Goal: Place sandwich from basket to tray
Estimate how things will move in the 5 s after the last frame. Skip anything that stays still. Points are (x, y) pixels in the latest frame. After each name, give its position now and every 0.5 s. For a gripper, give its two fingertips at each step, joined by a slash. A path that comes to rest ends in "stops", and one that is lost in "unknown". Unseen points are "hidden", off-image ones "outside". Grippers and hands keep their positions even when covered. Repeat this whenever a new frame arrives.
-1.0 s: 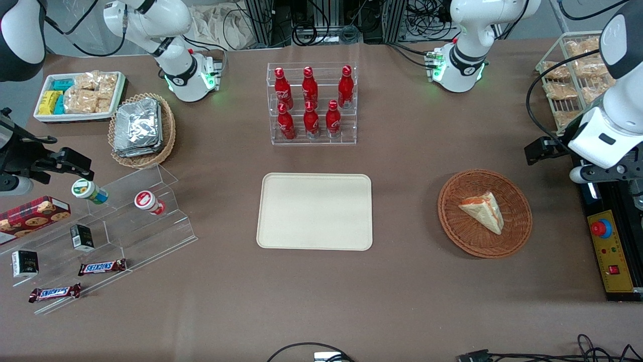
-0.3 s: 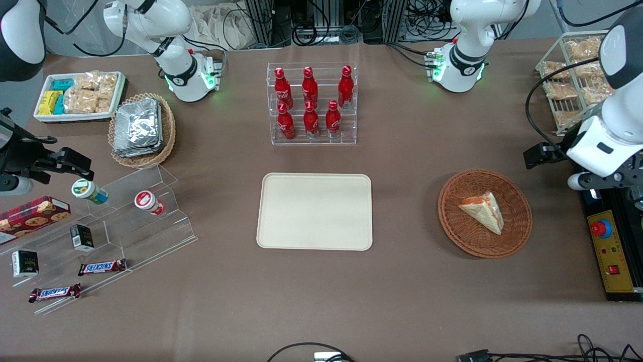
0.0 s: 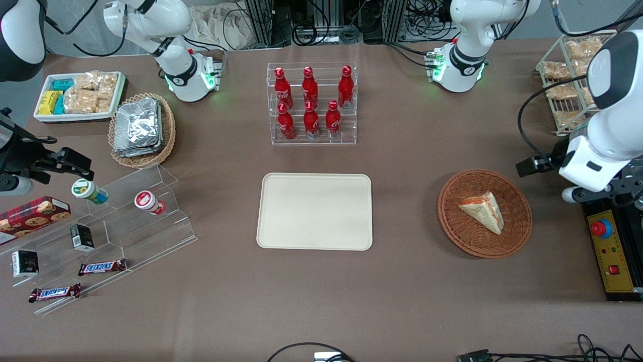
triangular sandwich: (483, 211) (483, 211) (483, 211) (483, 211) (485, 213) (503, 210) (531, 193) (457, 198) hidden hidden (356, 212)
gripper: (523, 172)/(560, 164) (503, 202)/(529, 184) (482, 214)/(501, 195) (479, 217)/(494, 197) (481, 215)/(488, 205) (501, 208)/(507, 202) (533, 187)/(540, 184) (457, 186)/(464, 186) (385, 204)/(391, 204) (362, 206)/(366, 206) (356, 204)/(363, 204)

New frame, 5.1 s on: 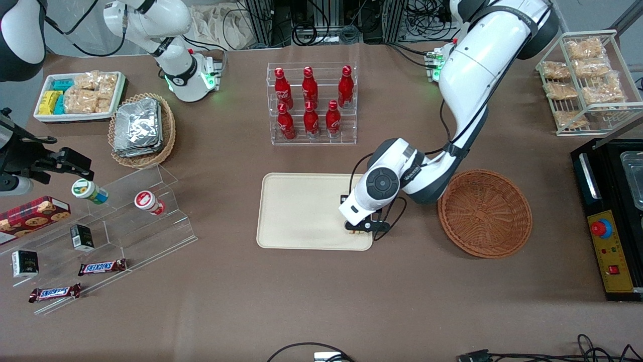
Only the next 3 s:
gripper: (354, 204)/(365, 205) (351, 205)/(379, 205) (382, 186)/(412, 187) (441, 167)/(475, 165) (496, 177)/(532, 170) (534, 170)/(570, 164) (539, 163)/(577, 159)

